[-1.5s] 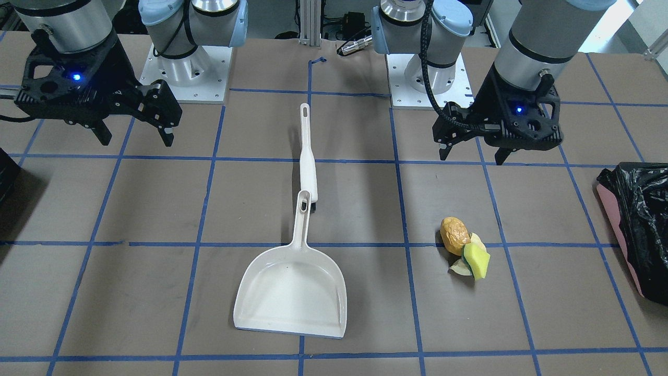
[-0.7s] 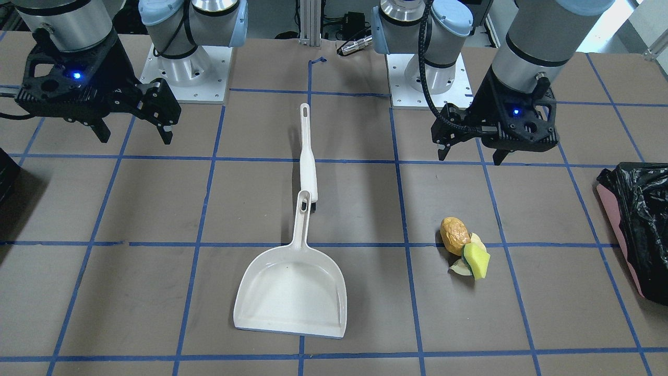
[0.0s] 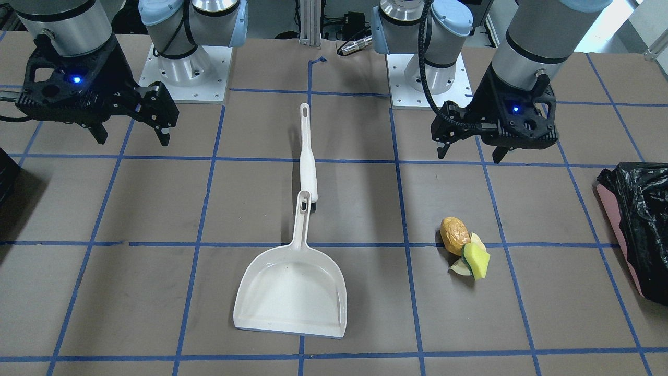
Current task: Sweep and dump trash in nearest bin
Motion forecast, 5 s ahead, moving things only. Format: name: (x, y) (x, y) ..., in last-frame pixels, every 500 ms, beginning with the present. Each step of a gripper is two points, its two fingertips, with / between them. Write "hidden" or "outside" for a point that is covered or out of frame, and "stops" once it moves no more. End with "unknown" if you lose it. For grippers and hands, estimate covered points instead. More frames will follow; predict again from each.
white dustpan: (291, 278) (291, 278) (291, 278) (291, 278) (291, 278) (291, 278) (291, 278) (291, 278) (291, 278) (284, 278) (262, 278)
robot's left gripper: (491, 161)/(441, 156) (489, 157)/(440, 153) (493, 166)/(443, 162) (500, 196)/(448, 192) (446, 233)/(394, 225) (386, 247)/(339, 236) (342, 243)/(300, 229) (327, 237)/(290, 221) (319, 227)/(283, 211) (315, 222)/(286, 209) (303, 219)/(291, 213)
robot's right gripper: (163, 142)/(105, 139) (164, 142)/(106, 139) (174, 139)/(119, 136) (206, 131)/(157, 126) (252, 122)/(207, 119) (289, 126)/(249, 126) (315, 136)/(280, 138) (325, 132)/(293, 135) (317, 130)/(290, 132) stops

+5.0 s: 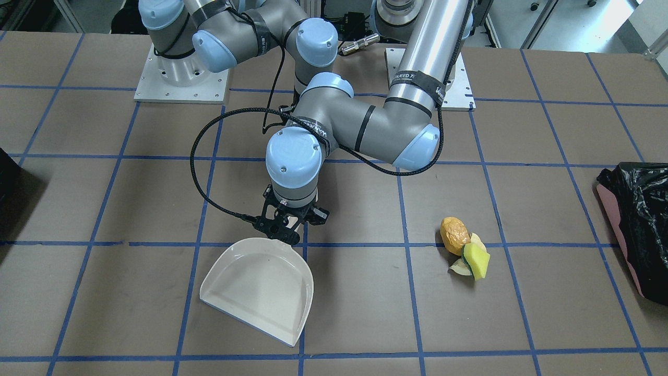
white hand brush: hidden hidden hidden (316, 163) (322, 162) (333, 164) (357, 175) (388, 193) (410, 205) (427, 216) (443, 226)
white dustpan: (261, 278) (338, 297) (415, 315) (491, 324) (564, 296) (589, 269) (569, 253) (551, 251) (539, 253) (535, 253) (533, 254)
golden-brown bread roll: (454, 235) (454, 235) (454, 235) (454, 235) (454, 235) (454, 235) (454, 235) (454, 235) (454, 235) (460, 235) (467, 236)
robot's left gripper: (303, 219)/(290, 213) (314, 231)/(300, 224) (406, 267)/(389, 259) (552, 269)/(532, 259) (643, 245)/(625, 233) (663, 225)/(649, 213) (635, 232)/(626, 219) (615, 239)/(608, 226) (601, 247)/(595, 234) (594, 254)/(589, 241) (593, 254)/(588, 241)
robot's right gripper: (314, 131)/(296, 132) (311, 130)/(302, 131) (311, 130)/(302, 131) (313, 129)/(304, 130) (319, 124)/(309, 124) (328, 120)/(317, 120) (358, 135)/(348, 134) (392, 152)/(382, 151) (413, 164)/(403, 162) (429, 182)/(419, 181) (446, 190)/(436, 188)

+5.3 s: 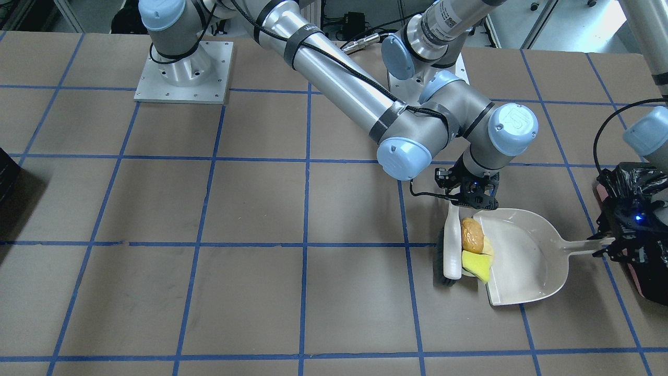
white hand brush: (453, 233) (478, 240) (499, 243) (511, 235) (520, 226) (488, 208) (447, 191) (366, 170) (338, 165) (310, 160) (298, 160)
white dustpan: (531, 255) (531, 256) (530, 257) (531, 258) (532, 258) (534, 261) (535, 265) (538, 272) (590, 256) (642, 240) (667, 232)
golden-brown bread roll: (472, 236) (498, 244) (516, 249) (516, 249) (516, 249) (518, 251) (520, 254) (526, 259) hidden hidden hidden
yellow sponge piece: (477, 265) (503, 275) (523, 281) (531, 282) (539, 283) (541, 282) (544, 285) (557, 290) hidden hidden hidden
pale curved food slice: (479, 257) (502, 266) (518, 272) (518, 274) (518, 276) (520, 278) (524, 282) (532, 290) hidden hidden hidden
robot's left gripper: (593, 254)/(588, 241) (592, 255)/(587, 242) (592, 256)/(588, 243) (594, 256)/(589, 243) (594, 257)/(589, 243) (596, 256)/(590, 243) (596, 255)/(589, 241) (604, 251)/(594, 238) outside/(666, 222) outside outside
robot's right gripper: (456, 194)/(446, 192) (481, 200)/(470, 199) (503, 201)/(492, 200) (524, 197)/(512, 197) (519, 182)/(507, 182) (493, 160)/(480, 160) (448, 141)/(435, 141) (368, 123)/(356, 124) (317, 112)/(306, 112) (304, 116)/(294, 116) (302, 120)/(292, 120)

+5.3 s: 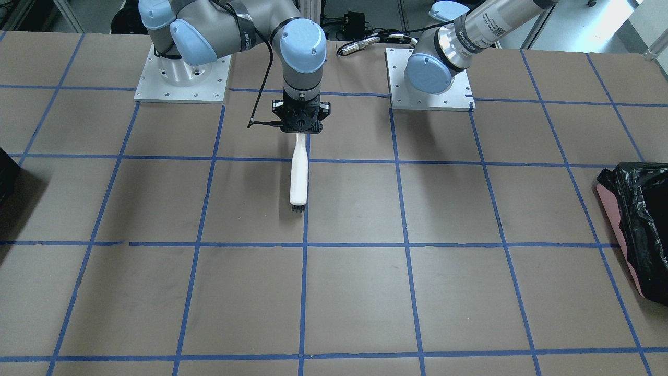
white dustpan: hidden hidden hidden hidden hidden (660, 250) (627, 281) (576, 303) (483, 304) (406, 304) (360, 302)
robot's left gripper: outside outside outside outside outside outside outside (610, 228)/(588, 223) (502, 234)/(483, 231) (410, 235)/(392, 232) (350, 235)/(333, 233)
robot's right gripper: (305, 126)/(295, 125) (308, 131)/(299, 130) (309, 131)/(299, 130) (308, 131)/(298, 130) (313, 132)/(294, 131) (320, 133)/(290, 131) (324, 134)/(288, 132) (293, 126)/(253, 124) (238, 123)/(190, 120) (174, 134)/(117, 128) (181, 138)/(125, 133)

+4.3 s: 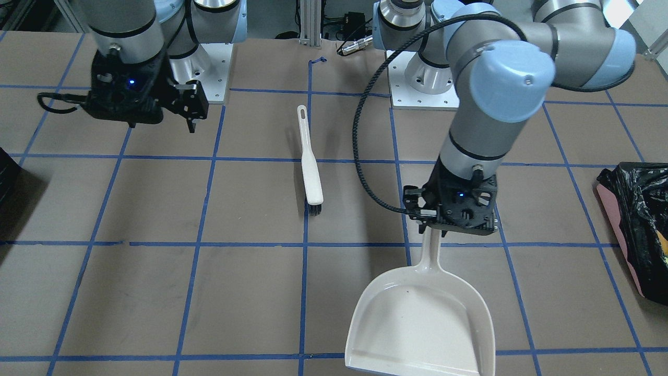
white dustpan: (422, 305) (375, 303) (329, 300) (291, 298) (285, 292) (284, 289) stops
robot's left gripper: (438, 233)/(420, 231) (364, 235)/(348, 233) (325, 236)/(310, 235) (310, 236)/(295, 234) (303, 233)/(289, 231) (301, 227)/(287, 225) (312, 224)/(279, 220) (352, 229)/(308, 226) (442, 227)/(394, 226) (511, 208)/(461, 208) (505, 188)/(457, 189)
robot's right gripper: (190, 129)/(135, 124) (174, 139)/(116, 133) (208, 132)/(153, 129) (210, 130)/(154, 127) (201, 133)/(145, 128) (200, 134)/(144, 129) (199, 134)/(143, 129) (200, 133)/(145, 128) (207, 129)/(151, 128) (209, 128)/(154, 128) (213, 128)/(158, 129)

